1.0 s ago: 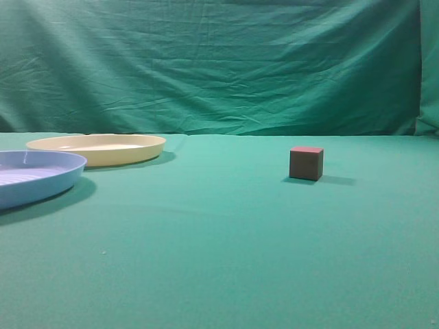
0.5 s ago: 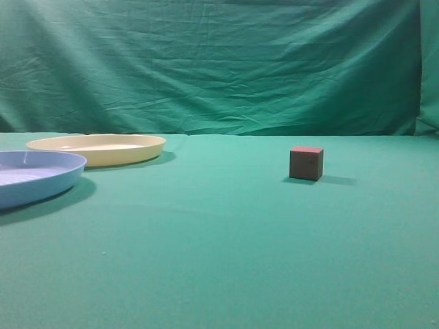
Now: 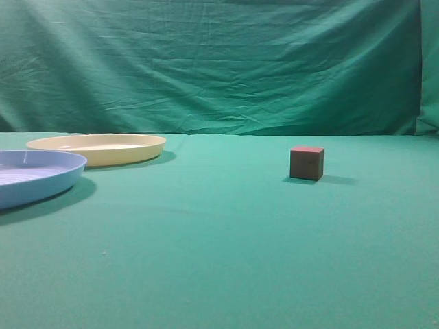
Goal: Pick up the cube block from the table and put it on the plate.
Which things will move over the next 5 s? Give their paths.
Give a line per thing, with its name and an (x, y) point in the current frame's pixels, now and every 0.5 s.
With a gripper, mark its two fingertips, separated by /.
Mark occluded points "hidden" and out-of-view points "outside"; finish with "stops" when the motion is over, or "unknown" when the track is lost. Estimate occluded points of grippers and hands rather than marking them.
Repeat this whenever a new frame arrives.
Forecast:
reddish-brown cube block: (307, 163) (307, 163) (307, 163) (307, 163) (298, 149) (240, 101) (118, 107) (104, 145) stops
robot's right gripper: outside outside (421, 7)/(421, 7) (299, 123)/(343, 117) (293, 167)/(314, 162) (227, 79)/(245, 78) (99, 113)/(119, 111) (81, 124)/(124, 118) outside outside outside

